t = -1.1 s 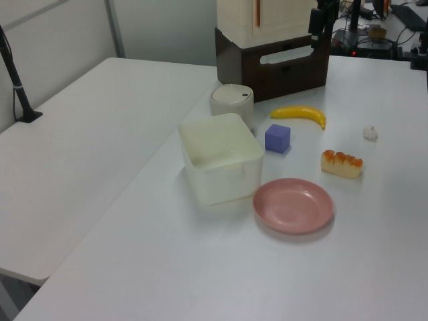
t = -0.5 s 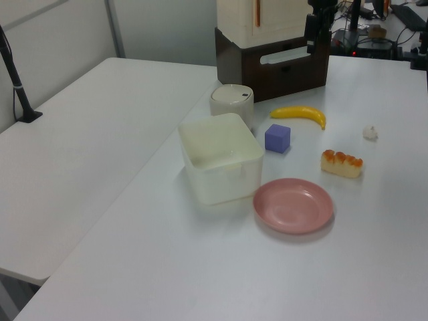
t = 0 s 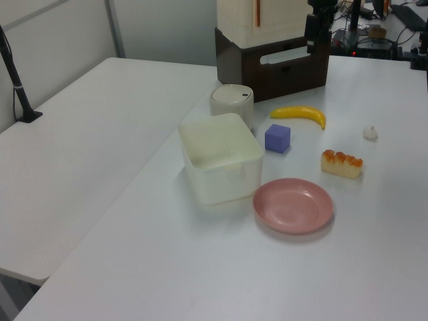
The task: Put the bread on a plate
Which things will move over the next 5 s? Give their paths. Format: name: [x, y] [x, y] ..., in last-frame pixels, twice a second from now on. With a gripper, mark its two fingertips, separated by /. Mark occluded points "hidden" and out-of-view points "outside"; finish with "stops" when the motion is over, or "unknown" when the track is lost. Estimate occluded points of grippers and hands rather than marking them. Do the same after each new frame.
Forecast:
bread loaf: [342, 164] [342, 164] [342, 164] [342, 164] [342, 164] [342, 164] [342, 164] [342, 164] [342, 163] [339, 155] [325, 127]
gripper: [323, 43]/[312, 54] [322, 43]/[312, 54] [320, 45]/[311, 56] [321, 49]/[312, 61] [326, 66]/[318, 78] [344, 103]/[339, 116] [330, 120]/[321, 137] [341, 135]/[336, 155] [345, 145]/[342, 167] [343, 156]/[341, 165] [327, 125]/[327, 129]

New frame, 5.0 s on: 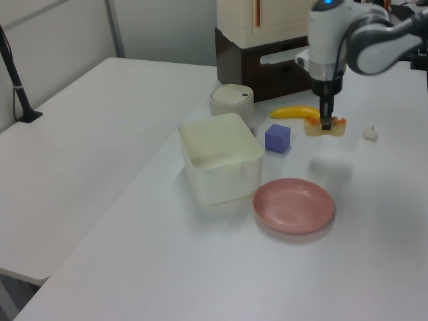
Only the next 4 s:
bread loaf: [325, 126] [317, 145] [307, 168] [297, 194] stops
gripper: [327, 125]/[327, 129] [320, 144]/[320, 146] [309, 168]/[308, 171] [301, 192]/[299, 202] [306, 164]/[312, 191] [316, 126]/[332, 147] [317, 75]/[315, 91] [316, 38]/[302, 49] [322, 38]/[309, 49]

